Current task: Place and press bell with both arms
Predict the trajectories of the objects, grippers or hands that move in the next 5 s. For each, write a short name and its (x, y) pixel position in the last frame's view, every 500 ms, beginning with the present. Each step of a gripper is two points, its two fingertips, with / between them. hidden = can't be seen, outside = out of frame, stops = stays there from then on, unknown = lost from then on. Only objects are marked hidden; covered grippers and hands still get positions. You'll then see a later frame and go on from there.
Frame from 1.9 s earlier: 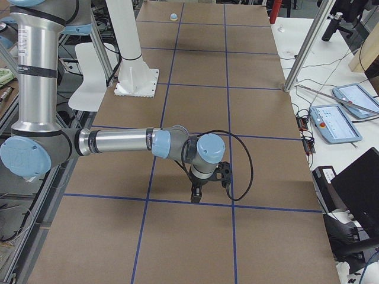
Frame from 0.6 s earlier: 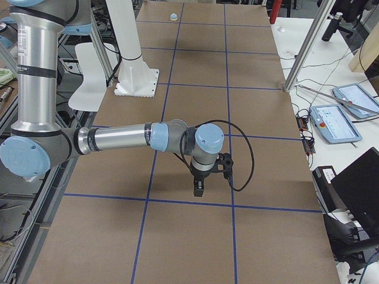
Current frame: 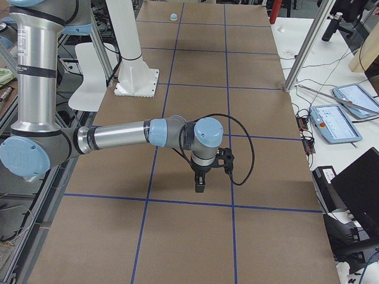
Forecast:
robot's left gripper: outside/(200, 4) (181, 4)/(189, 11) (172, 13)/(181, 18) (168, 21)/(178, 23) (164, 22)/(173, 23) (163, 18)/(172, 19) (164, 15)/(174, 16) (166, 14)/(175, 15) (167, 14)/(176, 15) (167, 15)/(177, 17) (168, 17)/(177, 19)

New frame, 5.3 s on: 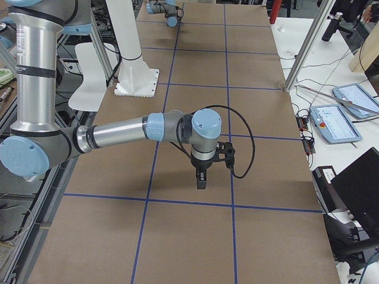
small blue and white bell: hidden hidden hidden hidden hidden hidden (214, 7) (224, 18) (230, 31) (230, 47) (229, 63)
robot's left gripper: (168, 17)/(177, 19) (168, 17)/(177, 19) (169, 17)/(177, 19) (171, 16)/(177, 17) (173, 10)/(180, 12) (188, 4)/(194, 7) (207, 6)/(213, 10) (222, 14)/(227, 18) (228, 31)/(231, 36) (231, 50)/(232, 55) (232, 63)/(232, 68)
robot's right gripper: (199, 166)/(200, 186) (199, 166)/(200, 186) (199, 165)/(200, 186) (197, 165)/(197, 185) (196, 165)/(196, 186) (196, 165)/(197, 185) (199, 161)/(200, 182) (200, 158)/(200, 178) (203, 155)/(205, 175) (209, 153)/(211, 173) (211, 152)/(213, 172)

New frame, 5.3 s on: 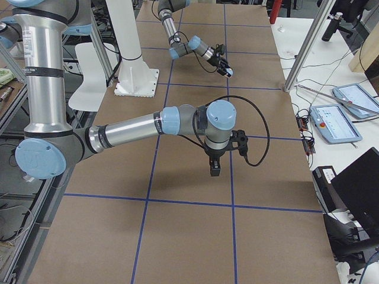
small blue and white bell: (229, 72) (228, 76) (227, 80) (225, 84) (224, 85) hidden hidden hidden (224, 85) stops
robot's left gripper: (231, 71)/(230, 77) (228, 80)/(227, 85) (229, 82)/(227, 88) (228, 82)/(227, 88) (228, 80)/(226, 88) (238, 70)/(236, 78) (244, 54)/(241, 62) (236, 34)/(232, 41) (231, 23)/(226, 29) (227, 21)/(223, 27) (227, 21)/(222, 27)
robot's right gripper: (211, 152)/(213, 172) (211, 152)/(213, 173) (211, 153)/(213, 173) (211, 152)/(213, 173) (212, 150)/(215, 171) (219, 140)/(224, 159) (233, 109)/(236, 124) (230, 81)/(231, 93) (228, 72)/(228, 74) (228, 71)/(228, 71) (227, 75)/(227, 75)

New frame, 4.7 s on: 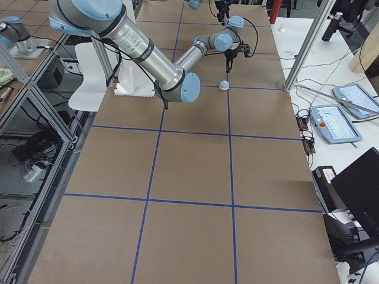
robot's left gripper: (227, 20)/(223, 27) (227, 21)/(222, 28) (227, 21)/(222, 28) (227, 21)/(222, 28) (227, 21)/(222, 28) (227, 21)/(222, 28) (226, 21)/(222, 27) (221, 15)/(218, 20) (212, 7)/(209, 12) (206, 5)/(203, 9) (205, 3)/(202, 7)
robot's right gripper: (227, 73)/(227, 73) (228, 76)/(228, 76) (227, 80)/(227, 80) (225, 82)/(225, 82) (224, 83)/(224, 83) (225, 81)/(225, 81) (229, 69)/(229, 72) (228, 75)/(231, 85) (225, 105)/(230, 119) (213, 138)/(216, 154) (206, 162)/(211, 182)

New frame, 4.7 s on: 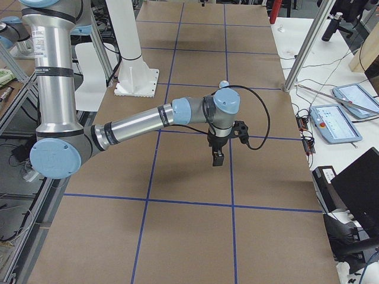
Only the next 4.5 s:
robot's left gripper: (205, 4)/(202, 9) outside/(203, 5) outside stops
robot's right gripper: (211, 147)/(215, 165) (200, 172)/(205, 192) (191, 181)/(193, 203) (189, 183)/(190, 205) (188, 184)/(189, 205) (193, 182)/(194, 204) (195, 178)/(195, 199) stops

